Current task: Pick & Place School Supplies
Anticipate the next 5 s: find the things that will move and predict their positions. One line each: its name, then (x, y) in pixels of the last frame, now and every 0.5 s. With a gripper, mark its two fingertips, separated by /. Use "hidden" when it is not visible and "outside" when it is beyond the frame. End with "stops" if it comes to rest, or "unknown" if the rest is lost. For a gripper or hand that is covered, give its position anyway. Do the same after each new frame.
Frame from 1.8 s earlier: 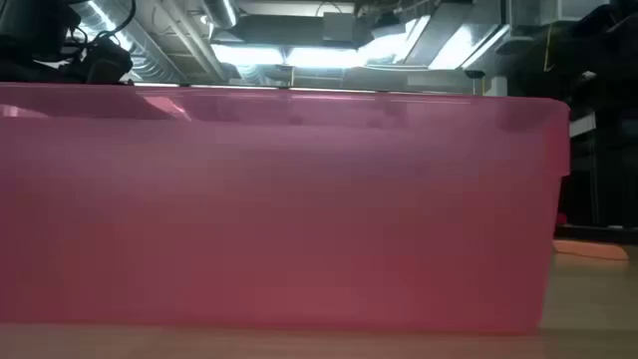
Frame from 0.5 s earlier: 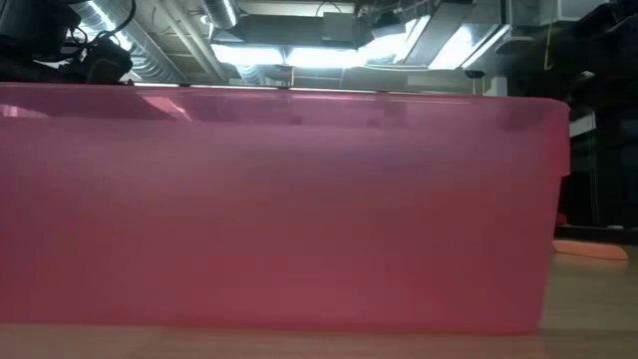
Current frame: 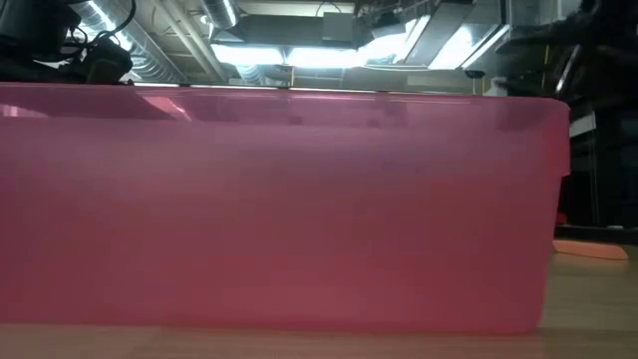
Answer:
left gripper: (179, 135)/(189, 140) (179, 135)/(189, 140) (169, 122)/(179, 132) (176, 59)/(169, 74) (200, 27)/(183, 49) (242, 38)/(229, 65) (252, 25)/(249, 59) (253, 2)/(248, 35) (249, 0)/(256, 28) (249, 0)/(256, 28) (250, 0)/(256, 20)
right gripper: (495, 51)/(496, 85) (485, 94)/(498, 116) (501, 20)/(518, 55) outside outside outside outside outside outside outside outside

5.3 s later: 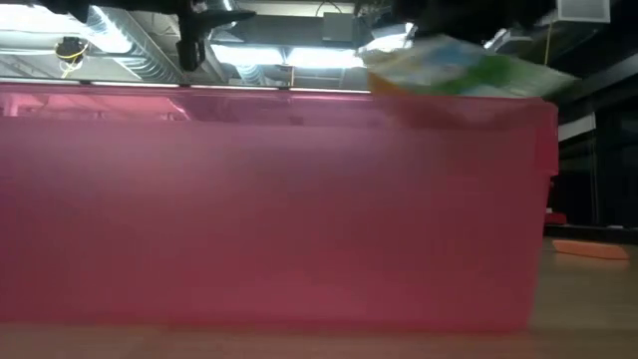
green and white package: (467, 82) (362, 78) (330, 225) (327, 261) stops
left gripper: (251, 0)/(256, 13) (212, 0)/(220, 12) outside outside outside (250, 144)/(220, 148) (275, 184)/(230, 186) (279, 207)/(235, 207) (281, 217)/(239, 217) stops
right gripper: (439, 45)/(429, 55) (335, 37)/(329, 51) (291, 62)/(321, 59) outside outside outside outside outside outside outside outside

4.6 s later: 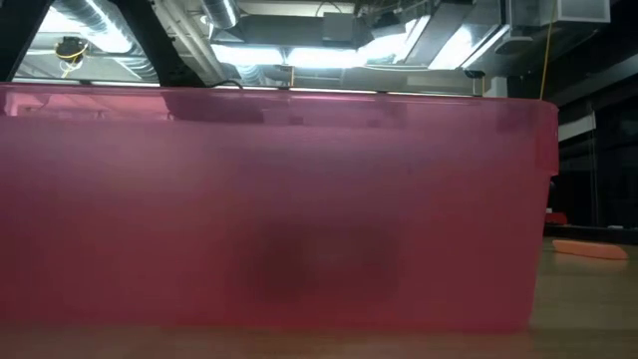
yellow and green crayon box: hidden hidden hidden hidden hidden hidden hidden hidden (250, 58) (259, 40) (259, 84)
left gripper: (281, 219)/(239, 219) (280, 218)/(239, 218) (279, 217)/(239, 217) (273, 224)/(239, 224) (269, 226)/(241, 226) (268, 222)/(246, 222) (270, 203)/(252, 203) (270, 110)/(254, 116) (259, 15)/(243, 26) outside (311, 16)/(289, 24)

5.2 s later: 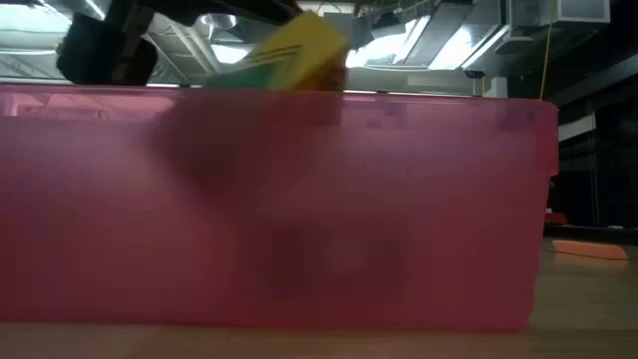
green and white package: (333, 261) (384, 261) stops
yellow and green crayon box: (254, 115) (239, 160) (185, 196) (105, 244) stops
left gripper: (311, 16)/(289, 24) (255, 36)/(245, 46) (225, 62)/(164, 80) outside (294, 30)/(269, 0) (297, 34)/(285, 50) (253, 10)/(244, 0) outside outside outside outside
right gripper: outside outside outside outside outside (424, 150)/(454, 155) (409, 184)/(444, 189) (403, 192)/(438, 196) (398, 199)/(433, 202) (393, 205)/(427, 208) (389, 213)/(422, 215)

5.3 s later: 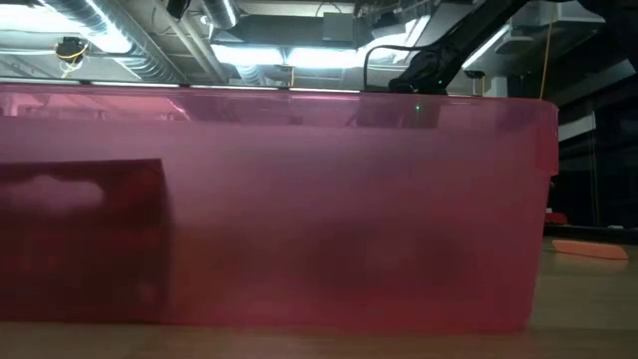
left gripper: outside outside outside outside outside outside outside outside (248, 26)/(240, 25) (234, 45)/(226, 45) (231, 48)/(223, 49)
right gripper: (389, 221)/(421, 223) (387, 219)/(419, 221) (389, 219)/(418, 221) (391, 221)/(415, 223) (392, 224)/(405, 225) (385, 209)/(397, 211) (393, 210)/(406, 212) (409, 210)/(423, 212) (420, 198)/(434, 200) (450, 213)/(463, 215) (382, 203)/(395, 206)

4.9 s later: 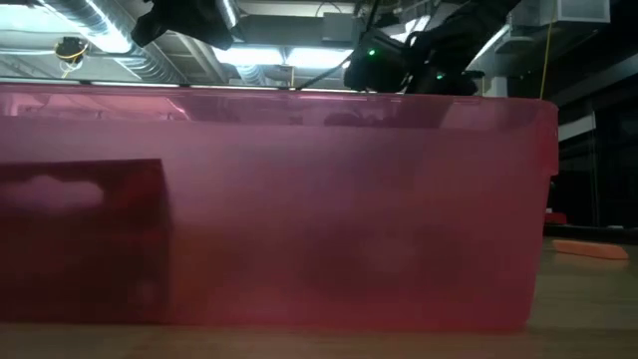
left gripper: (231, 48)/(223, 48) (228, 51)/(220, 52) (215, 100)/(207, 102) (234, 138)/(223, 140) (252, 171)/(238, 173) (261, 186)/(246, 188) (262, 186)/(247, 188) (257, 193)/(242, 194) (244, 202)/(229, 202) (228, 209)/(213, 209) (219, 211)/(204, 211)
right gripper: (394, 209)/(407, 211) (334, 179)/(347, 182) (394, 205)/(407, 207) (393, 214)/(406, 216) (390, 216)/(403, 218) stops

